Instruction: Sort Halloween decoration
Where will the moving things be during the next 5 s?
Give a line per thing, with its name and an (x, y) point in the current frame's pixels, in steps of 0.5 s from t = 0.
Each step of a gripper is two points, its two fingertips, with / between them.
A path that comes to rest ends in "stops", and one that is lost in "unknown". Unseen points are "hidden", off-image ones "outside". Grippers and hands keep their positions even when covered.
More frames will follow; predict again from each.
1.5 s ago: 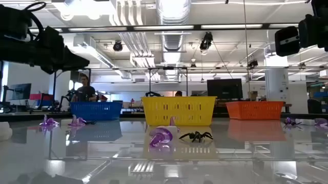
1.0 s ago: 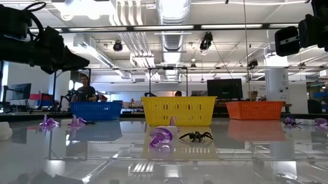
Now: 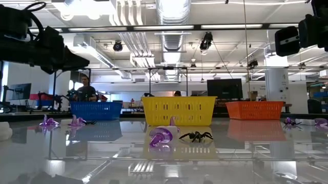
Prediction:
robot's left gripper: (88, 65)/(89, 63) (88, 65)/(89, 63) (88, 65)/(89, 63) (88, 65)/(89, 63) (88, 65)/(89, 63) (88, 61)/(90, 59) (88, 62)/(90, 60) (88, 62)/(90, 60) (85, 57)/(87, 55) (86, 61)/(88, 58) (92, 62)/(93, 58)
robot's right gripper: (319, 22)/(309, 26) (318, 21)/(309, 26) (306, 23)/(298, 27) (301, 22)/(293, 26) (284, 29)/(279, 34) (268, 38)/(265, 42) (264, 41)/(261, 44) (264, 41)/(261, 45) (264, 41)/(261, 45) stops

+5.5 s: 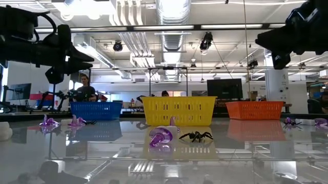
robot's left gripper: (93, 66)/(94, 61) (93, 54)/(94, 49) (101, 34)/(102, 28) (112, 32)/(113, 27) (105, 44)/(106, 40) (103, 48)/(103, 44) stops
robot's right gripper: (255, 46)/(254, 50) (253, 48)/(252, 54) (255, 15)/(253, 24) (251, 22)/(252, 29) (264, 48)/(265, 52) (267, 72)/(271, 75) (281, 90)/(289, 90) (289, 105)/(298, 103) (289, 117)/(299, 115) (289, 124)/(298, 121) (290, 127)/(298, 124)

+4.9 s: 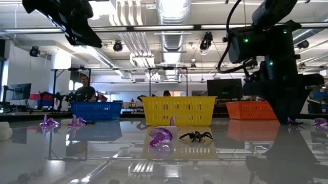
purple plastic ring: (289, 122) (286, 122) (279, 120) (270, 108) (260, 95) (251, 92) (247, 99) hidden hidden hidden hidden
robot's left gripper: (102, 46)/(101, 43) (102, 47)/(101, 43) (102, 46)/(101, 43) (101, 47)/(101, 43) (102, 47)/(101, 44) (102, 47)/(101, 44) (102, 47)/(101, 44) (102, 47)/(101, 44) (95, 53)/(95, 47) (93, 53)/(92, 48) (92, 70)/(90, 65)
robot's right gripper: (290, 127)/(298, 124) (292, 126)/(294, 126) (285, 121)/(285, 121) (272, 107)/(272, 107) (255, 87)/(255, 87) (255, 92)/(256, 92) (248, 106)/(248, 106) (247, 107)/(249, 107) (229, 92)/(235, 93) (211, 67)/(216, 69) (213, 67)/(218, 68)

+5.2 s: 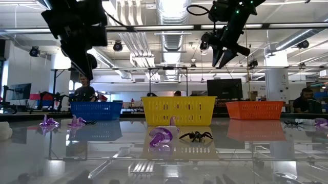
black toy spider: (89, 123) (89, 123) (89, 123) (89, 123) (89, 123) (89, 123) (88, 123) (84, 123) (81, 123) stops
robot's left gripper: (91, 80)/(89, 75) (78, 108)/(77, 103) (91, 121)/(91, 118) (89, 129)/(90, 128) (89, 129)/(91, 129) (84, 130)/(87, 130) (82, 130)/(83, 131) (86, 125)/(86, 125) (92, 118)/(92, 118) (74, 118)/(74, 117) (84, 121)/(83, 120)

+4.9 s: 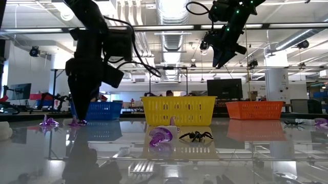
black toy spider: (80, 123) (83, 123) (85, 116) (87, 108) (98, 99) (101, 95) hidden hidden hidden hidden hidden
purple plastic ring: (74, 122) (74, 122) (70, 122) (65, 123) stops
robot's left gripper: (81, 119)/(80, 117) (81, 129)/(80, 129) (80, 124)/(80, 124) (87, 108)/(87, 108) (101, 95)/(101, 95) (101, 95)/(101, 95) (100, 106)/(100, 106) (100, 108)/(101, 108) (99, 79)/(100, 78) (91, 63)/(93, 61) (87, 53)/(87, 50)
robot's right gripper: (214, 67)/(218, 68) (214, 67)/(218, 68) (214, 67)/(218, 68) (214, 67)/(218, 68) (214, 67)/(218, 68) (214, 67)/(218, 68) (214, 67)/(218, 68) (214, 67)/(218, 68) (216, 68)/(220, 70) (217, 62)/(221, 66) (218, 52)/(223, 57)

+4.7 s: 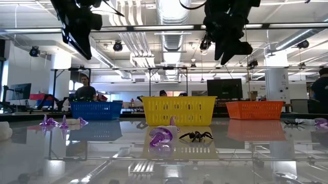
small white skull: (168, 131) (168, 131) (168, 131) (168, 131) (168, 131) (168, 131) (168, 131) (168, 131) (167, 131) (151, 103) (149, 84)
robot's left gripper: (89, 58)/(90, 56) (87, 52)/(87, 49) (87, 52)/(86, 50) (87, 52)/(86, 50) (87, 52)/(86, 50) (87, 52)/(86, 50) (87, 52)/(86, 50) (87, 52)/(86, 50) (87, 52)/(86, 50) (86, 52)/(86, 50) (82, 53)/(81, 51)
robot's right gripper: (217, 60)/(222, 64) (214, 46)/(220, 53) (191, 44)/(195, 54) (166, 35)/(163, 46) (163, 60)/(159, 67) (165, 72)/(159, 79) (165, 101)/(157, 105) (175, 128)/(166, 129) (171, 131)/(170, 131) (153, 99)/(153, 100) (149, 73)/(149, 73)

